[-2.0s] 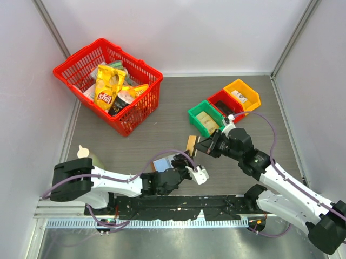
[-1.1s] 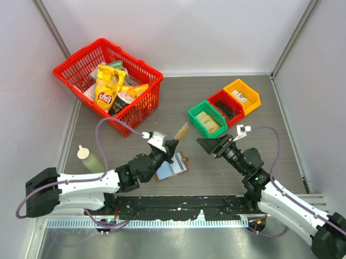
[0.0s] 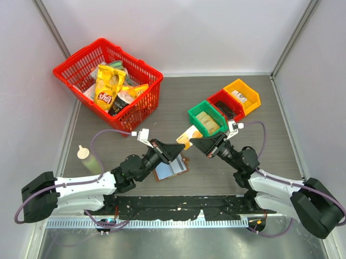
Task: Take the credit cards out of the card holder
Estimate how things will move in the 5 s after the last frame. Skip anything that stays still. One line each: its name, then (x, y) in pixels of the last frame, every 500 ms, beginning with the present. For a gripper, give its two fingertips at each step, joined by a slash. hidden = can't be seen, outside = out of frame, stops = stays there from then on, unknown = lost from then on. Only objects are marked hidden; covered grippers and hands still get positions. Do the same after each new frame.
gold credit card: (189, 137) (204, 122) (213, 115) (210, 121) (210, 124) stops
robot's left gripper: (183, 143)/(183, 143) (142, 132)/(155, 129) (118, 144)/(135, 141) (117, 144)/(135, 143) (121, 146)/(138, 145) (141, 154)/(155, 153) (150, 161)/(163, 161) (152, 165)/(163, 165) (155, 165)/(160, 165) stops
robot's right gripper: (191, 138)/(191, 138) (208, 117)/(208, 117) (213, 118)/(213, 118) (206, 119)/(208, 120) (215, 110)/(229, 114) (197, 139)/(208, 136) (174, 155)/(182, 152) (175, 158)/(183, 156) (175, 160)/(181, 157) (171, 159)/(177, 157) (170, 161)/(175, 159)

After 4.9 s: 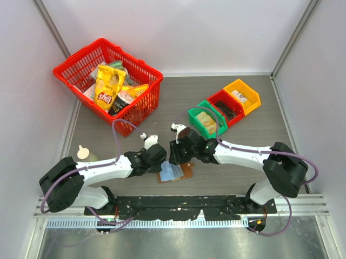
silver credit card: (178, 169) (181, 168) (182, 168) (183, 168) (183, 168) (182, 169) (180, 171) (177, 172) (171, 173) stops
robot's left gripper: (156, 166)/(160, 166) (156, 166)/(160, 166) (157, 166)/(161, 166) (157, 166)/(160, 166) (157, 166)/(160, 166) (157, 166)/(160, 166) (157, 167)/(160, 167) (158, 165)/(161, 165) (154, 162)/(160, 161) (165, 164)/(168, 164) (165, 171)/(165, 171)
robot's right gripper: (170, 161)/(175, 159) (176, 160)/(187, 156) (178, 159)/(187, 156) (177, 158)/(185, 155) (179, 161)/(187, 158) (179, 162)/(186, 160) (176, 163)/(181, 161) (169, 166)/(174, 164) (163, 166)/(171, 163) (173, 167)/(179, 166) (172, 170)/(177, 170)

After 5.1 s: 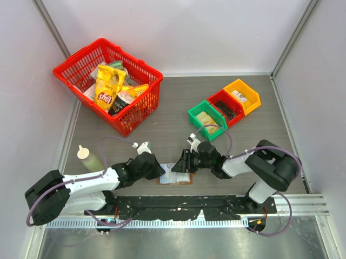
silver credit card: (170, 173) (170, 173) (172, 173) (182, 163) (192, 153) (194, 144) (196, 136) (196, 137) (196, 137) (212, 124) (231, 106)
robot's left gripper: (164, 171)/(164, 171) (164, 170)/(164, 170) (165, 170)/(165, 170) (165, 169)/(165, 169) (160, 162)/(170, 159) (173, 143)/(184, 142) (188, 139)/(194, 139) (194, 138)/(194, 138) (194, 140)/(194, 140) (173, 132)/(180, 130) (129, 130)/(146, 132)
robot's right gripper: (172, 170)/(176, 170) (174, 170)/(174, 170) (176, 170)/(176, 170) (185, 167)/(185, 167) (197, 152)/(197, 152) (201, 139)/(201, 139) (201, 137)/(201, 137) (198, 141)/(198, 140) (195, 143)/(195, 143) (195, 137)/(195, 137) (227, 110)/(227, 110)

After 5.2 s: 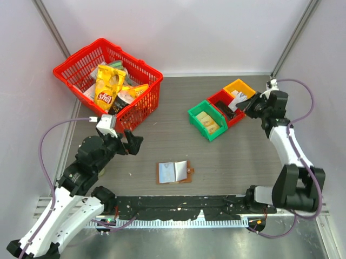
brown card holder: (174, 172) (174, 172) (174, 172) (174, 172) (174, 172) (174, 172) (174, 172) (176, 172) (184, 170) (191, 168) (196, 168)
silver credit card: (237, 101) (243, 92) (244, 88) hidden hidden hidden hidden (243, 100) stops
robot's left gripper: (125, 134)/(143, 137) (118, 136)/(137, 138) (116, 136)/(136, 138) (116, 136)/(136, 138) (116, 136)/(136, 138) (116, 136)/(136, 138) (114, 136)/(134, 137) (114, 137)/(134, 137) (128, 140)/(144, 140) (161, 153)/(170, 153) (185, 164)/(187, 164)
robot's right gripper: (238, 105)/(238, 105) (248, 91)/(248, 91) (240, 88)/(240, 88) (237, 91)/(238, 92) (240, 94)/(245, 102) (198, 117)/(208, 118) (165, 169)/(175, 163) (164, 176)/(172, 170) (177, 168)/(177, 168) (190, 164)/(190, 164) (199, 165)/(200, 165)

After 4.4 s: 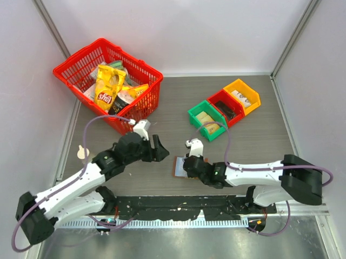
robot's left gripper: (157, 151)/(168, 151) (181, 162)/(183, 162) (187, 165)/(188, 165) (183, 162)/(183, 162) (180, 163)/(180, 163) (180, 163)/(180, 163) (179, 163)/(179, 163) (178, 163)/(179, 163) (175, 164)/(178, 165) stops
robot's right gripper: (187, 165)/(187, 165) (199, 165)/(199, 165) (207, 165)/(209, 165) (199, 156)/(208, 157) (194, 161)/(200, 162) (193, 164)/(197, 166) (190, 167)/(191, 167) (193, 166)/(193, 166) (189, 165)/(193, 166) (187, 166)/(190, 167) (186, 166)/(188, 167)

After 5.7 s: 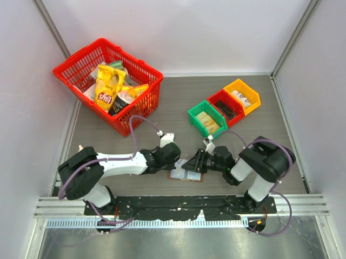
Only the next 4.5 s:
robot's right gripper: (182, 167)/(184, 168) (181, 166)/(182, 167) (182, 167)/(182, 167) (186, 164)/(186, 164) (189, 169)/(190, 169) (185, 165)/(191, 166) (182, 165)/(187, 166) (179, 163)/(182, 164) (177, 167)/(180, 168) (182, 165)/(183, 166)

